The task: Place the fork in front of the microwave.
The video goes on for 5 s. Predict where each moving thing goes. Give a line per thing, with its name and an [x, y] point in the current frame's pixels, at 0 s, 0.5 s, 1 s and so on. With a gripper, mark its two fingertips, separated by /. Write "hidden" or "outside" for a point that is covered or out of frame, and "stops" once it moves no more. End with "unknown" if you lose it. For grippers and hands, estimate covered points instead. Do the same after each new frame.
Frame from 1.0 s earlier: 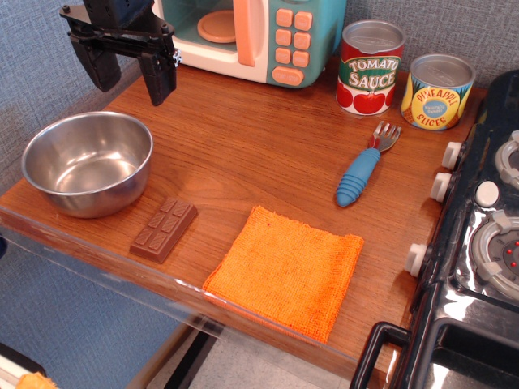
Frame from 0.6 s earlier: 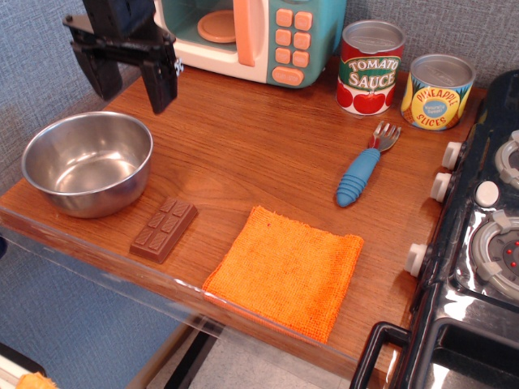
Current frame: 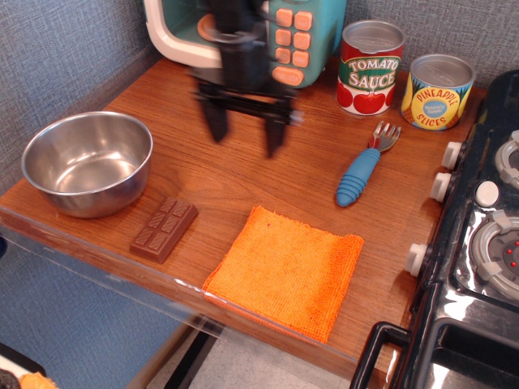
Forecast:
fork with blue handle: [367, 164] [367, 164] [367, 164] [364, 166] [361, 171] [297, 130] [212, 110] [195, 116] [194, 123] stops
black robot gripper: [219, 141]/[272, 156] [295, 156]/[349, 173] [320, 177]/[375, 195] [326, 184]/[370, 199] [336, 193]/[364, 203] [272, 152]/[300, 160] [187, 130]/[212, 140] [169, 135]/[194, 146] [164, 137]/[194, 148] [173, 103]/[211, 118] [182, 70]/[229, 88]

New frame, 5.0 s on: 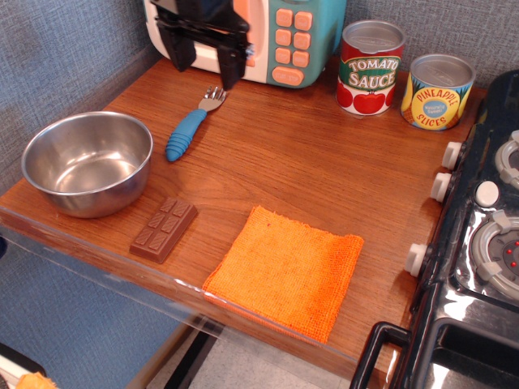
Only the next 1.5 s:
black robot gripper: [182, 70]/[229, 88] [185, 74]/[233, 92] [188, 78]/[237, 96] [189, 80]/[239, 98]

